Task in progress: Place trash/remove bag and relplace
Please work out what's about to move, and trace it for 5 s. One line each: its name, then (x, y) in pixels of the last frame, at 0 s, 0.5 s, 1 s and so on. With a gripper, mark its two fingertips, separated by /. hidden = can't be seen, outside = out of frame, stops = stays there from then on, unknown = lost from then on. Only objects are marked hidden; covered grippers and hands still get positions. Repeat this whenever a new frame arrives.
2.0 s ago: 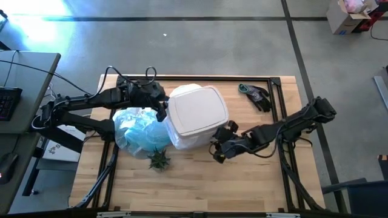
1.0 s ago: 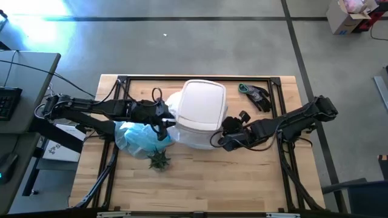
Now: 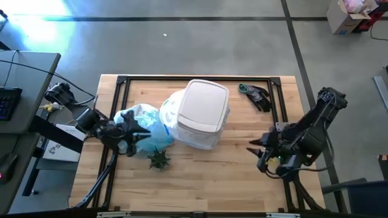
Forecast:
robot's left gripper: (151, 134)/(152, 136) (146, 125)/(146, 127) (147, 120)/(148, 121) (152, 111)/(152, 113) (170, 118)/(170, 120) (168, 114)/(168, 116) (160, 108)/(160, 110) (156, 108)/(157, 110) (158, 111)/(158, 113) stops
robot's right gripper: (246, 150)/(249, 144) (259, 130)/(262, 125) (261, 122)/(262, 118) (265, 120)/(266, 115) (245, 143)/(246, 138) (229, 144)/(229, 137) (247, 124)/(246, 118) (246, 123)/(245, 118) (244, 123)/(243, 117) (242, 118)/(242, 113) (240, 112)/(241, 109)

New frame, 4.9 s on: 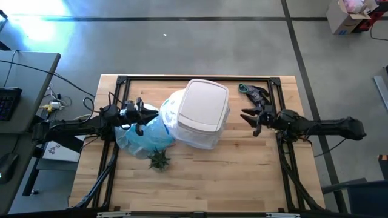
robot's right gripper: (240, 116)/(241, 111) (242, 108)/(244, 106) stops

